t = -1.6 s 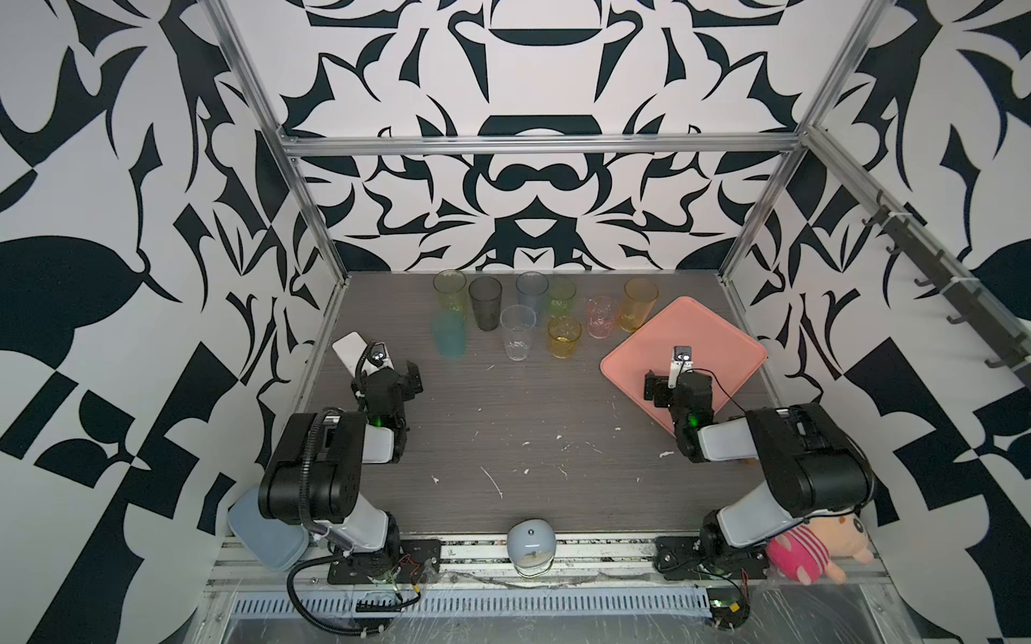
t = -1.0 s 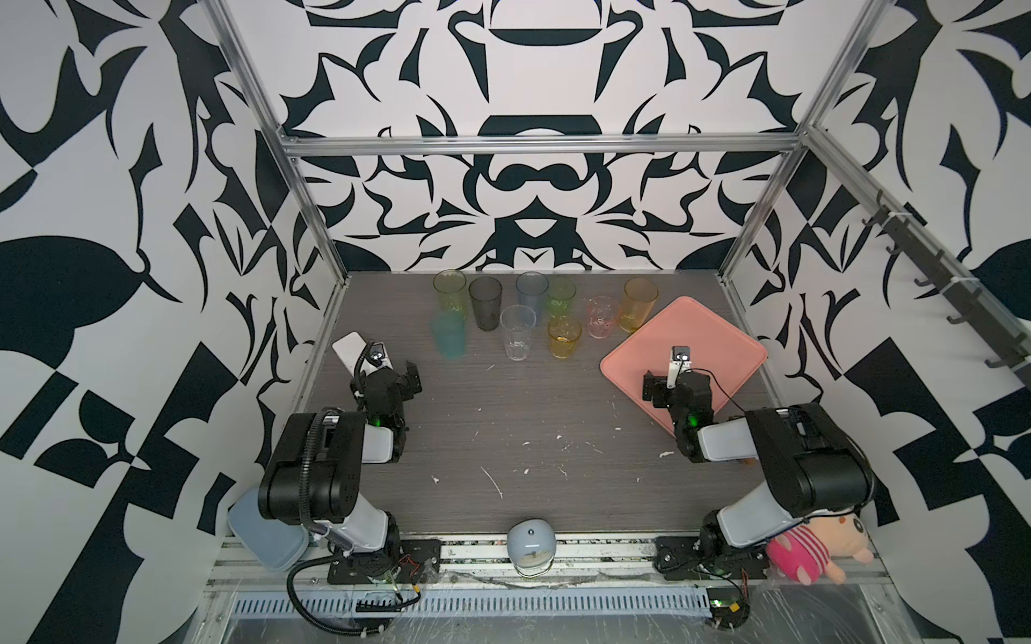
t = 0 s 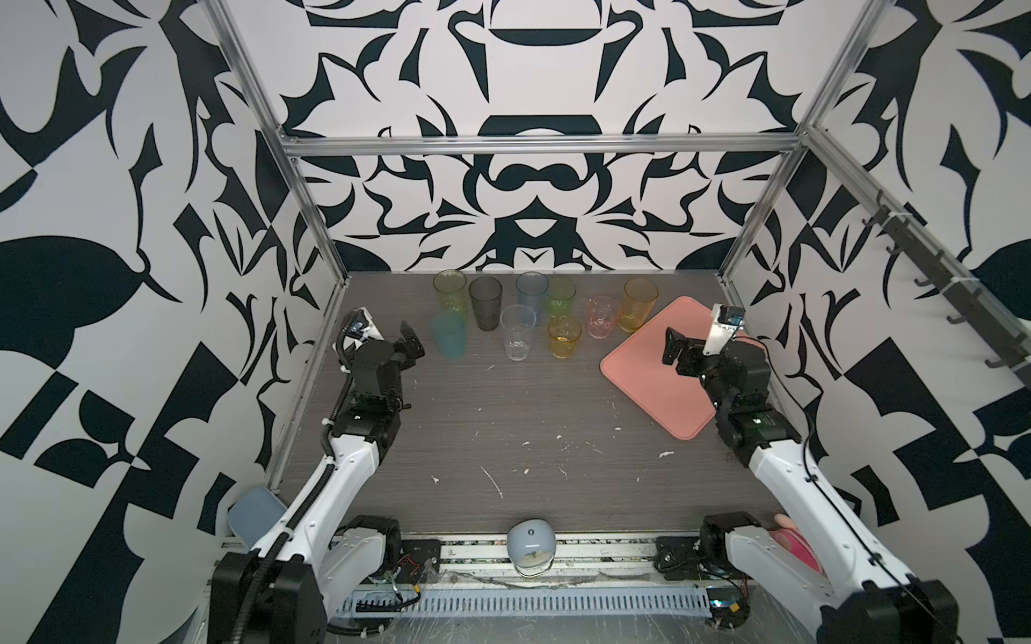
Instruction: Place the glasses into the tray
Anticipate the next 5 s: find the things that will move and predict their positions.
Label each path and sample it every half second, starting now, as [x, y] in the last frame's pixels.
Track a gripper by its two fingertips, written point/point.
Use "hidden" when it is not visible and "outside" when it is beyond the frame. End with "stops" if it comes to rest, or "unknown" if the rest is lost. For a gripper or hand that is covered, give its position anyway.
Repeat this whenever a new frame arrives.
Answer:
pink tray: [683, 365] [683, 365] [683, 365] [681, 367] [673, 373] [654, 382] [623, 394] [594, 405] stops
robot's left gripper: [361, 340]/[404, 323] [407, 358]/[442, 342] [420, 359]/[455, 346] [419, 362]/[453, 349] [413, 365]/[449, 351] [408, 367]/[445, 354] [407, 370]/[444, 356] [420, 383]/[455, 366] [459, 404]/[499, 392] [501, 415]/[540, 407] [513, 425]/[544, 418]
robot's right gripper: [668, 331]/[711, 336] [637, 384]/[670, 389] [629, 394]/[658, 395] [629, 406]/[648, 406] [612, 399]/[621, 398] [576, 396]/[583, 395] [541, 407]/[546, 406] [508, 417]/[515, 415] [523, 375]/[542, 368] [580, 366]/[603, 359] [605, 369]/[630, 366]

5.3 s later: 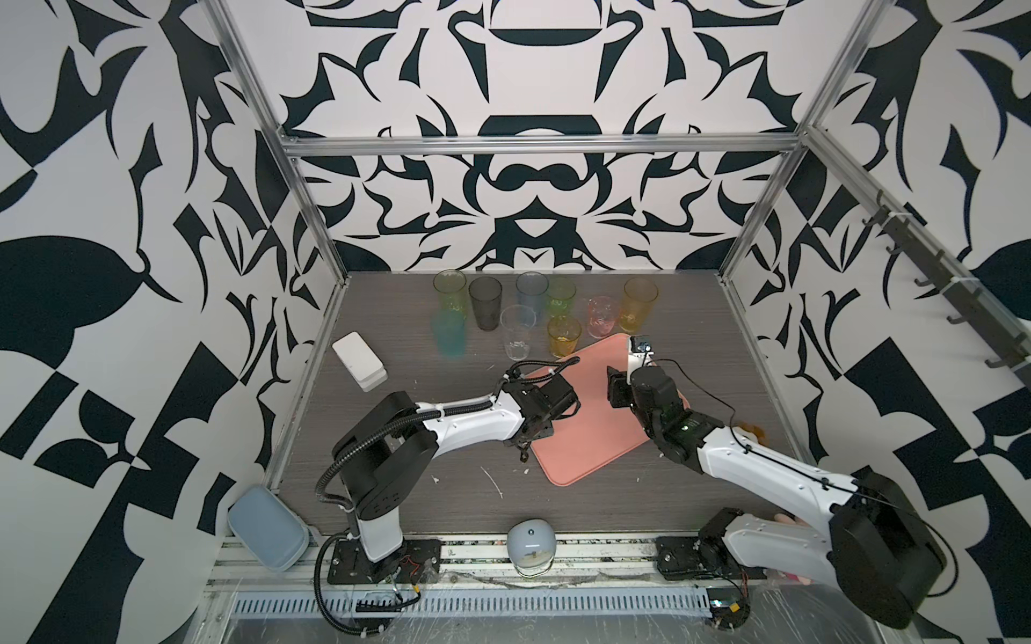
pink tray: [596, 406] [596, 406] [594, 411] [584, 424] [561, 422] [551, 423] stops
robot's left gripper: [515, 430]/[538, 424] [518, 436]/[532, 432] [523, 436]/[526, 435] [505, 431]/[506, 430] [477, 426]/[478, 425] [471, 420]/[473, 420] [462, 423]/[464, 423] [453, 421]/[465, 420] [439, 374]/[461, 369] [407, 318]/[431, 307] [407, 295]/[429, 284]

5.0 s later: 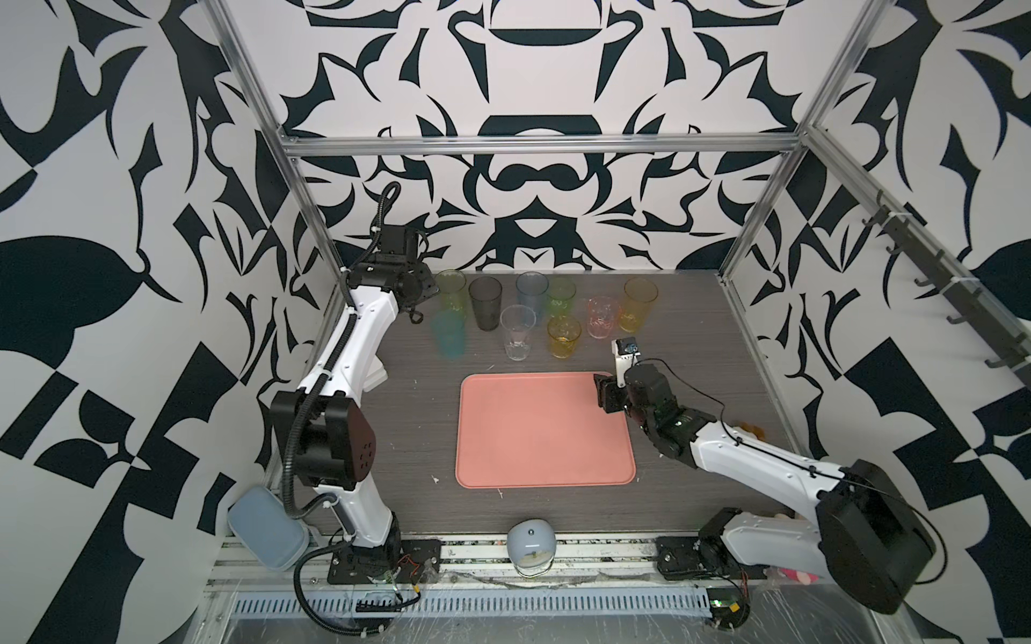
tall yellow-green glass: [451, 295] [451, 295] [451, 295] [451, 295] [449, 295] [438, 290] [417, 289] [403, 306] [416, 338] [446, 373] [467, 394]
robot's left gripper: [406, 295]/[428, 284] [416, 295]/[439, 284] [422, 296]/[441, 287] [426, 297]/[442, 290] [428, 296]/[433, 294] [420, 295]/[422, 294] [390, 281]/[393, 280] [373, 305]/[377, 303] [397, 340]/[401, 339] [424, 372]/[428, 371] [443, 392]/[447, 392]

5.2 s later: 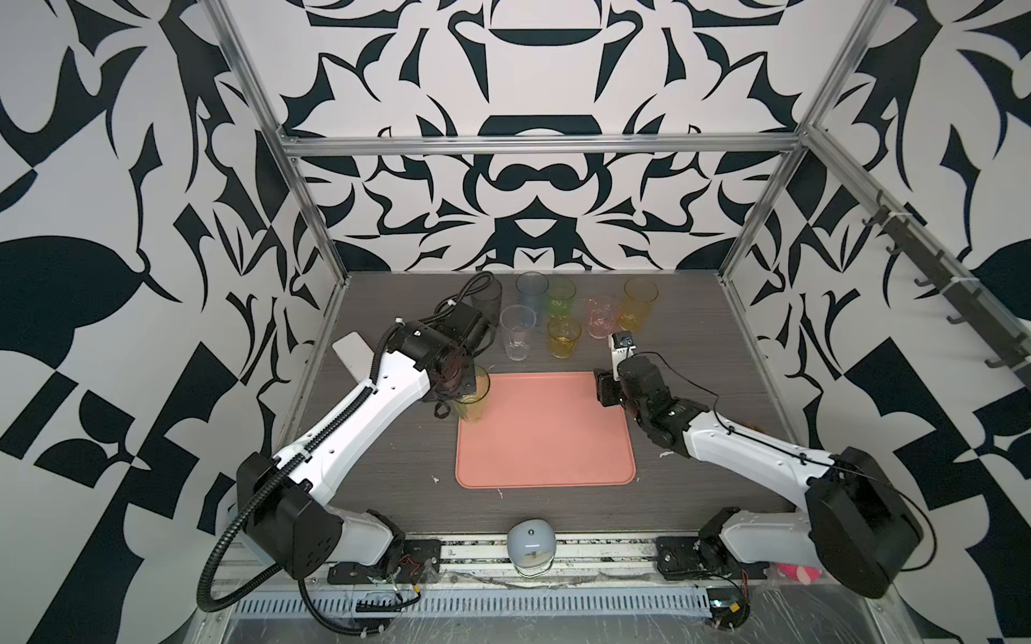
robot's left gripper: [448, 388]/[451, 387] [453, 377]/[456, 376] [455, 375]/[458, 375] [458, 374]/[461, 373] [453, 374]/[469, 371] [440, 345]/[475, 339] [428, 309]/[467, 301] [438, 283]/[474, 274] [450, 285]/[481, 274] [454, 293]/[480, 283] [466, 294]/[480, 288]

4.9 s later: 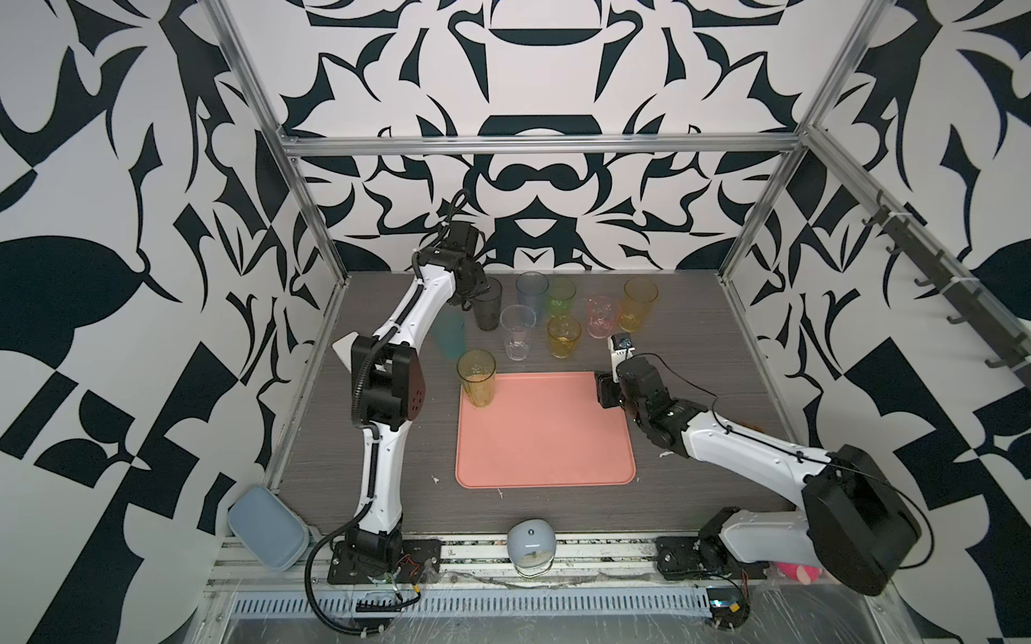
tall dark grey glass: [485, 303] [485, 303] [488, 303] [488, 296] [486, 289] [483, 273] [470, 266] [443, 291] [414, 336] [400, 391] [416, 423]
robot's left gripper: [463, 293]/[480, 286] [468, 294]/[478, 290] [470, 296]/[476, 294] [470, 297]/[472, 296] [466, 292]/[469, 291] [461, 271]/[463, 270] [447, 263]/[449, 261] [416, 292]/[418, 291] [382, 339]/[385, 338] [372, 394]/[375, 392] [390, 423]/[393, 421]

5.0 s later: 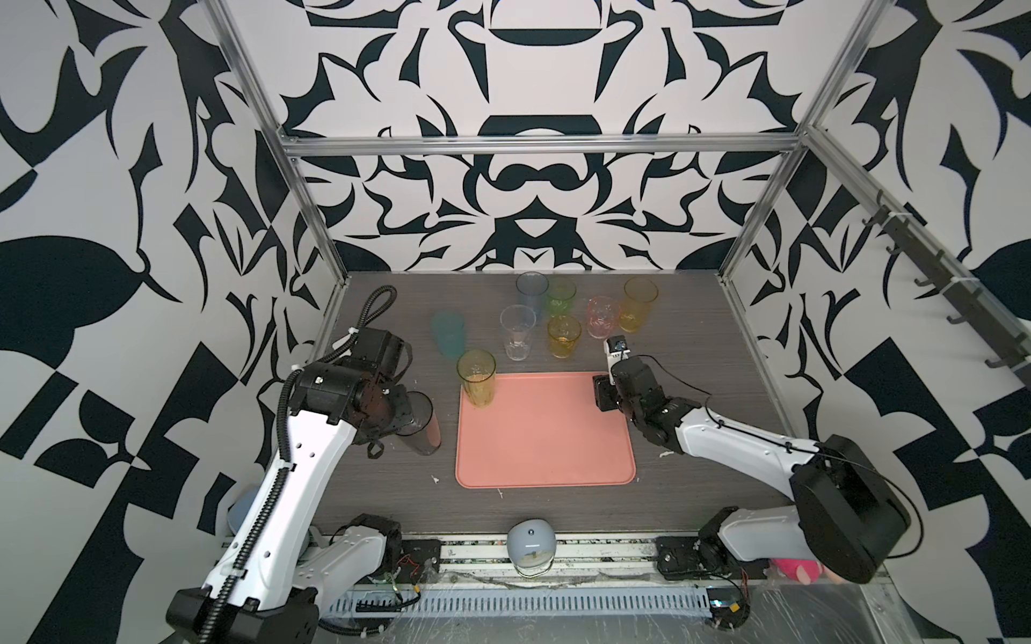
tall dark grey glass: [416, 423] [438, 425] [462, 423] [474, 415] stops
robot's left gripper: [390, 423]/[393, 421] [413, 426]/[417, 425] [440, 420]/[443, 419] [453, 412]/[456, 412] [456, 411]/[459, 410] [458, 412]/[461, 411] [457, 410]/[465, 409] [453, 399]/[472, 396] [446, 366]/[477, 362] [447, 323]/[479, 319] [463, 307]/[493, 303]

